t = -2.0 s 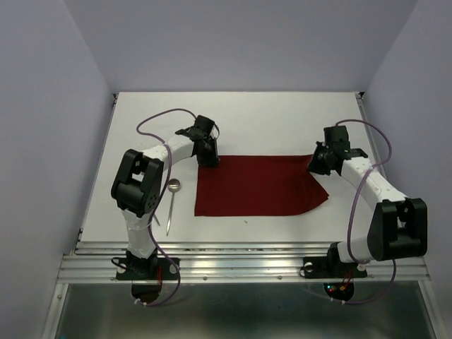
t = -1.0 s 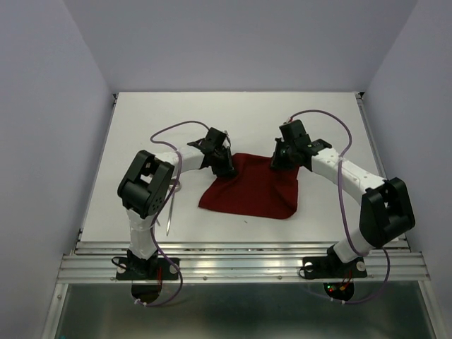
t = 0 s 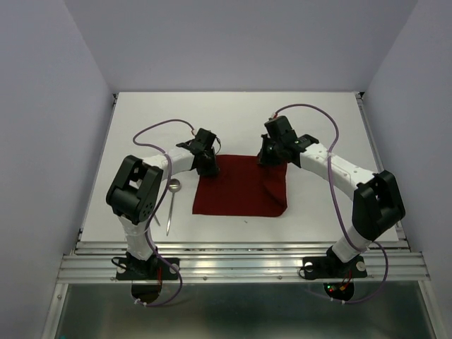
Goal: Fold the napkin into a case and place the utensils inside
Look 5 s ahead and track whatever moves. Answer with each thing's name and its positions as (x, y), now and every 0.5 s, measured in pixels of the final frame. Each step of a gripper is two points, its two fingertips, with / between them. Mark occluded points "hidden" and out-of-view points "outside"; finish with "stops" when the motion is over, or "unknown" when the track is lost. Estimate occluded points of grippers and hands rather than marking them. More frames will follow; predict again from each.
dark red napkin: (242, 186) (256, 184) (250, 181) (248, 181) (245, 180) (243, 180) stops
robot's left gripper: (214, 175)/(217, 174) (236, 173)/(239, 173) (224, 167)/(227, 166) (206, 173)/(210, 172) (210, 172)/(211, 172) (212, 173)/(212, 172) (212, 173)/(212, 173) (211, 174)/(212, 174) (204, 177)/(204, 177) (203, 182)/(203, 182) (210, 186)/(210, 186)
robot's right gripper: (258, 162)/(258, 162) (262, 161)/(262, 161) (255, 162)/(255, 162) (248, 162)/(248, 162) (238, 165)/(238, 165) (225, 162)/(225, 162) (215, 160)/(215, 160) (210, 162)/(216, 162) (236, 157)/(242, 158) (248, 182)/(248, 182) (242, 187)/(242, 187)

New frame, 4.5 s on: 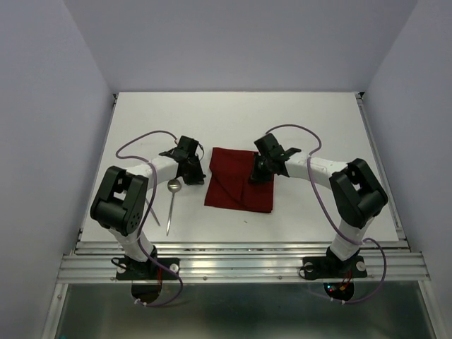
robot's left gripper: (203, 182)/(203, 182) (210, 186)/(210, 186) (211, 186)/(211, 186) (198, 191)/(198, 191) (198, 186)/(204, 184) (202, 193)/(213, 190) (210, 191)/(210, 191) stops
robot's right gripper: (248, 182)/(248, 182) (242, 187)/(242, 187) (224, 189)/(224, 189) (217, 191)/(217, 191) (239, 191)/(239, 191) (266, 195)/(276, 198) (264, 203)/(269, 206) (269, 199)/(269, 199) (274, 193)/(278, 193) (269, 193)/(269, 193) (265, 200)/(265, 200)

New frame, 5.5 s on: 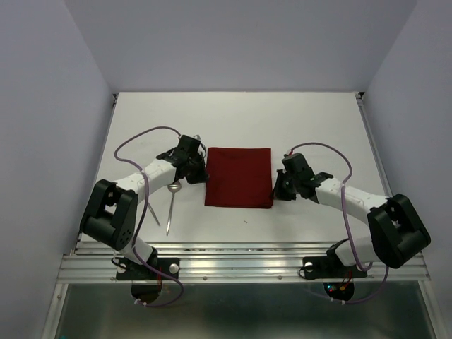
dark red napkin: (239, 177) (240, 178) (242, 178) (248, 182) stops
robot's left gripper: (208, 180)/(208, 180) (210, 184)/(210, 184) (212, 181)/(212, 181) (218, 167)/(218, 167) (216, 160)/(216, 160) (214, 160)/(214, 160) (215, 159)/(215, 159) (206, 145)/(210, 144) (182, 148)/(186, 147) (183, 151)/(188, 149) (184, 152)/(189, 150)
robot's right gripper: (269, 197)/(269, 197) (265, 206)/(265, 206) (267, 205)/(267, 205) (281, 203)/(281, 203) (279, 165)/(279, 165) (272, 151)/(272, 151) (273, 152)/(273, 152) (257, 144)/(264, 145) (224, 194)/(233, 191) (218, 207)/(225, 203) (218, 210)/(224, 207)

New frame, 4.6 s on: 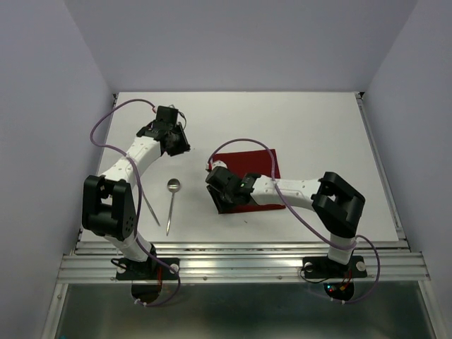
robot's right gripper: (218, 207)/(225, 203) (219, 210)/(223, 207) (221, 208)/(221, 208) (221, 206)/(222, 206) (222, 202)/(222, 202) (233, 184)/(233, 184) (249, 167)/(249, 167) (258, 162)/(258, 162) (261, 158)/(261, 158) (265, 157)/(265, 157) (263, 154)/(268, 155)

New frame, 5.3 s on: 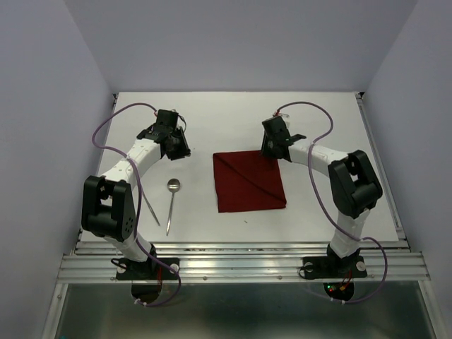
robot's left gripper: (185, 156)/(189, 154) (214, 155)/(214, 155) (220, 153)/(220, 153) (221, 155)/(221, 155) (220, 147)/(220, 147) (228, 152)/(228, 152) (228, 156)/(228, 156) (228, 160)/(228, 160) (231, 159)/(231, 159) (235, 167)/(235, 167) (238, 165)/(238, 165)
robot's right gripper: (265, 151)/(271, 152) (277, 165)/(277, 165) (279, 187)/(279, 187) (281, 188)/(281, 188) (275, 188)/(275, 188) (278, 192)/(278, 192) (279, 191)/(279, 191) (276, 192)/(276, 192) (271, 181)/(271, 181) (258, 183)/(258, 183) (253, 172)/(253, 172)

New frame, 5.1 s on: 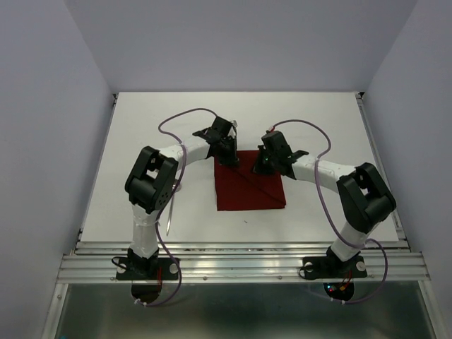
dark red napkin: (249, 180) (248, 179) (248, 179) (248, 179) (233, 182) (229, 182) stops
robot's left gripper: (240, 165)/(240, 165) (242, 170)/(242, 170) (239, 165)/(239, 165) (237, 159)/(237, 159) (235, 151)/(235, 151) (235, 166)/(244, 167) (253, 195)/(262, 200) (251, 206)/(259, 211) (245, 205)/(254, 209) stops
robot's right gripper: (251, 170)/(251, 170) (250, 174)/(250, 174) (277, 156)/(277, 156) (289, 179)/(289, 179) (262, 191)/(262, 191) (292, 181)/(293, 182) (298, 180)/(301, 181) stops

